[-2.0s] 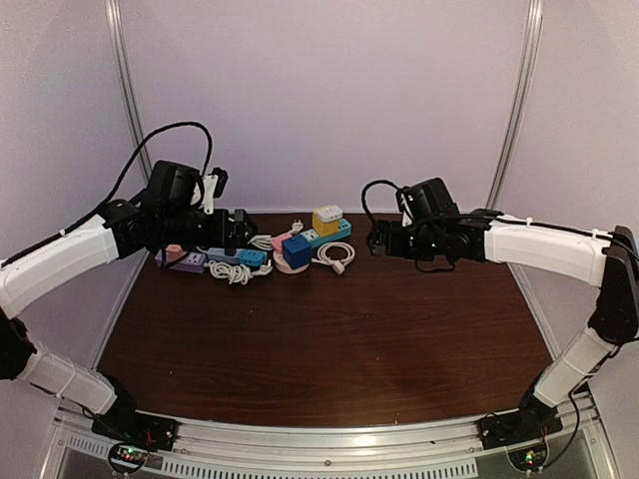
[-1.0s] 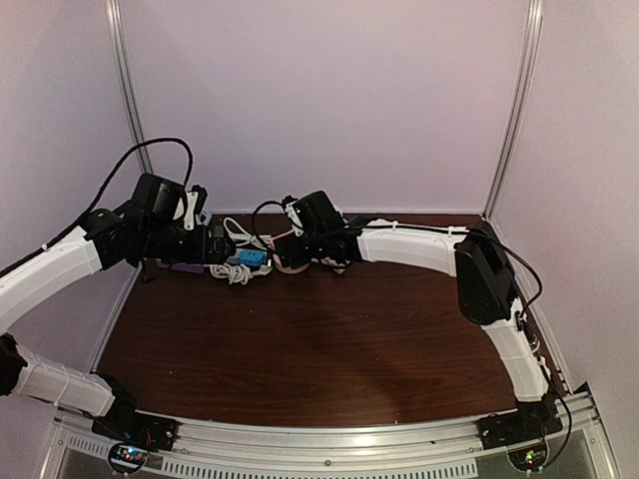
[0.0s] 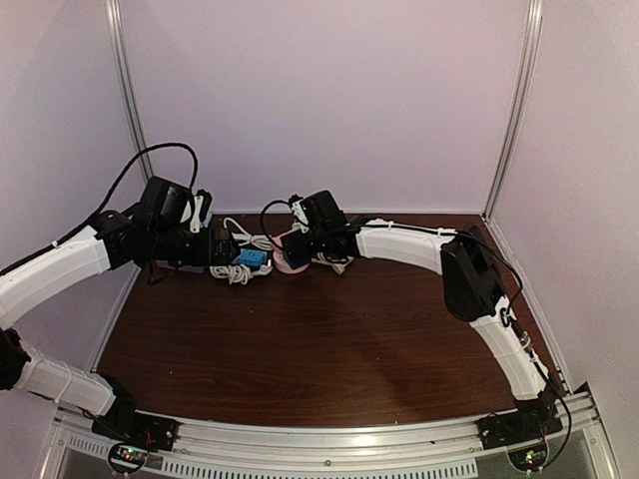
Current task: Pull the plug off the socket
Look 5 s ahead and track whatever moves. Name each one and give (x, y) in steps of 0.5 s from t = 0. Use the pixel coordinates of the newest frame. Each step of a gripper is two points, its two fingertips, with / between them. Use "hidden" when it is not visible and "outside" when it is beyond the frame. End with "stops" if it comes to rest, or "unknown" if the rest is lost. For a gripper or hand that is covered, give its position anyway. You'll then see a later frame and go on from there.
blue cube adapter: (297, 251) (296, 251) (319, 270) (335, 314) (330, 323) (330, 329) stops
pink square plug: (283, 242) (283, 242) (303, 262) (316, 303) (312, 312) stops
round pink socket with cord: (292, 258) (292, 258) (313, 277) (325, 324) (322, 332) stops
robot's left gripper: (202, 253)/(239, 250) (204, 250)/(240, 247) (220, 257)/(253, 250) (257, 291)/(282, 277) (303, 305)/(312, 298) (307, 310)/(311, 307) (309, 322)/(310, 321) (313, 313)/(313, 313) stops
robot's right gripper: (285, 247)/(316, 233) (290, 255)/(307, 246) (307, 271)/(327, 262) (326, 321)/(348, 310) (316, 336)/(352, 318) (310, 334)/(345, 314) (313, 330)/(342, 312) (318, 325)/(342, 311) stops

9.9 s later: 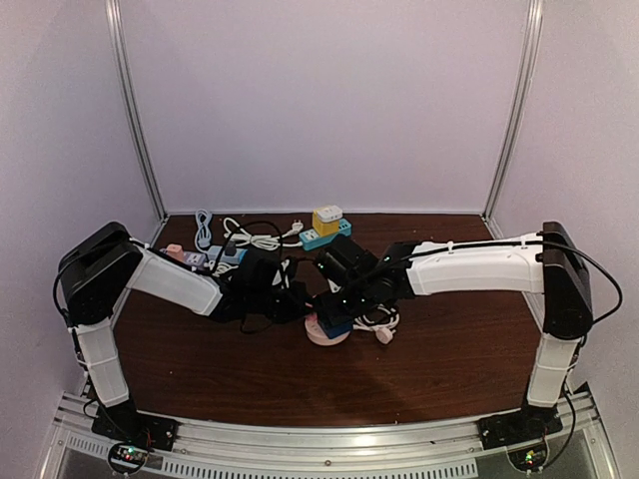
blue cube adapter: (335, 321) (336, 318) (336, 317) (338, 314) (359, 300) (409, 261) (437, 254) (449, 257) (456, 259) (461, 264) hidden
robot's left gripper: (316, 313)/(316, 313) (317, 311)/(317, 311) (317, 311)/(318, 311) (317, 312)/(317, 312) (320, 313)/(320, 313) (309, 313)/(320, 312) (303, 283)/(320, 283) (302, 283)/(319, 282) (299, 282)/(317, 280) (291, 285)/(309, 282) (273, 302)/(294, 294)
robot's right gripper: (321, 314)/(345, 305) (323, 310)/(346, 303) (323, 309)/(347, 303) (324, 308)/(348, 300) (340, 292)/(365, 286) (405, 238)/(426, 243) (437, 235)/(450, 246) (449, 243)/(461, 261) (457, 246)/(474, 267) (461, 249)/(481, 266) (396, 275)/(422, 282)

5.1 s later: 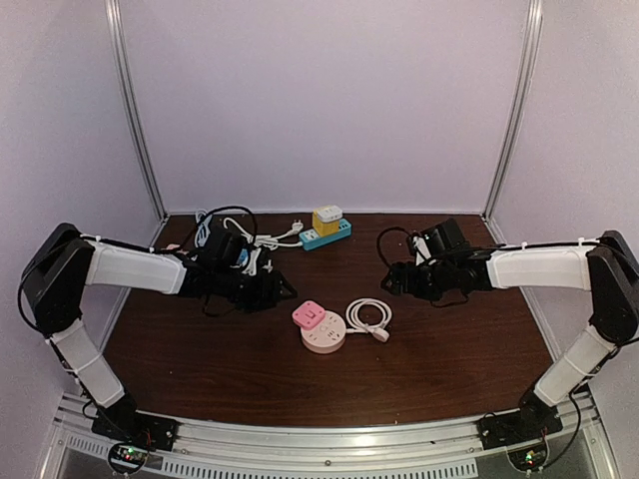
robot's left gripper: (276, 304)/(296, 295) (288, 309)/(307, 299) (292, 310)/(311, 300) (294, 311)/(311, 300) (293, 323)/(308, 313) (302, 320)/(312, 312) (306, 314)/(310, 311) (307, 314)/(311, 311) (305, 316)/(308, 312) stops
robot's right gripper: (382, 285)/(409, 289) (344, 326)/(369, 326) (340, 341)/(363, 340) (330, 307)/(354, 310) (325, 319)/(351, 320) (326, 318)/(351, 320) (324, 318)/(352, 319) (323, 321)/(351, 320) (322, 319)/(350, 318) (320, 315)/(349, 314) (319, 314)/(348, 313)

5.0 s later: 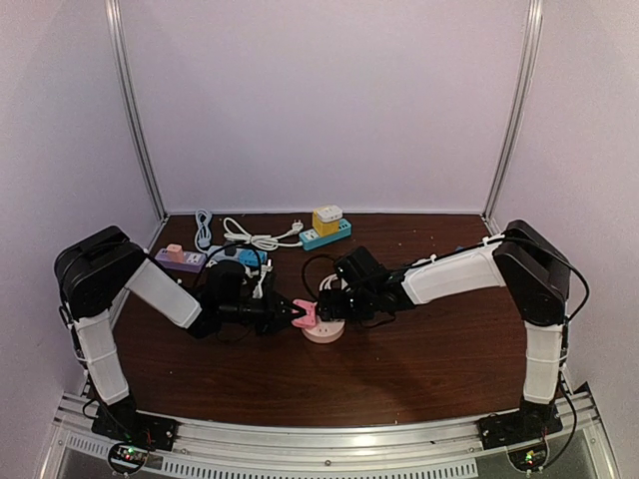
pink square plug: (305, 313) (304, 309) (304, 300) (266, 298) (185, 304) (160, 311) stops
robot's left gripper: (302, 316)/(305, 312) (303, 309)/(306, 305) (303, 301)/(306, 298) (270, 297)/(275, 295) (180, 301)/(187, 301) (155, 309)/(161, 311) (155, 308)/(170, 311) (164, 303)/(195, 303) (188, 289)/(220, 282) (198, 281)/(227, 273) (198, 283)/(226, 274)
robot's right gripper: (319, 314)/(348, 313) (319, 312)/(349, 311) (320, 310)/(349, 309) (329, 303)/(360, 299) (335, 278)/(366, 275) (337, 273)/(367, 270) (338, 275)/(369, 272) (335, 262)/(367, 261) (336, 214)/(366, 216) (327, 208)/(344, 224) (325, 203)/(330, 217)

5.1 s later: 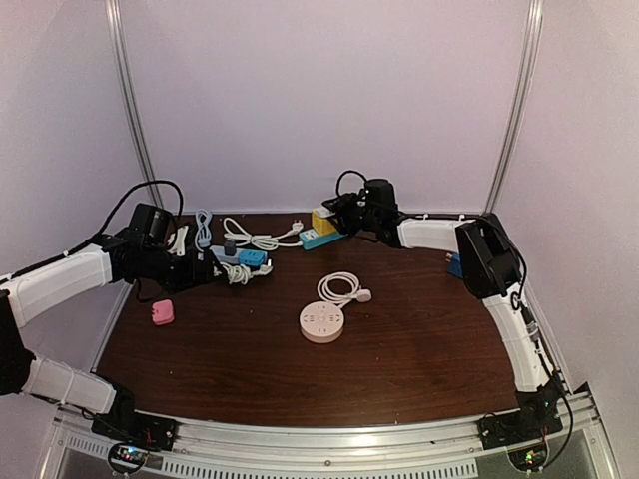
round pink socket with cord: (321, 322) (321, 322) (321, 322) (321, 322) (321, 322) (321, 322) (322, 322) (323, 322) (326, 322) (335, 324) (335, 324)
teal power strip with cord: (326, 235) (327, 240) (329, 249) (315, 273) (292, 295) (286, 302) (290, 298) (290, 297) (297, 300) (302, 301) (303, 301)
yellow cube adapter: (326, 223) (327, 227) (330, 235) (319, 259) (298, 280) (291, 292) (298, 295) (295, 290) (298, 284) (303, 285) (304, 285)
white square plug: (329, 213) (331, 218) (334, 226) (326, 251) (308, 273) (306, 286) (319, 292) (312, 284) (309, 277) stops
robot's left gripper: (198, 283)/(226, 274) (199, 283)/(227, 274) (222, 280)/(251, 272) (241, 279)/(271, 271) (240, 288)/(270, 280) (252, 302)/(275, 294) (275, 298)/(287, 294) (276, 295)/(283, 293) (278, 301)/(285, 299) (282, 306)/(291, 304) (269, 290)/(286, 287)
robot's right gripper: (325, 203)/(329, 216) (326, 212)/(328, 217) (331, 224)/(333, 229) (325, 253)/(328, 258) (303, 279)/(307, 283) (300, 292)/(304, 295) (322, 301)/(326, 305) (311, 284)/(316, 289) (302, 276)/(308, 280) (302, 271)/(310, 276) (300, 267)/(311, 273)

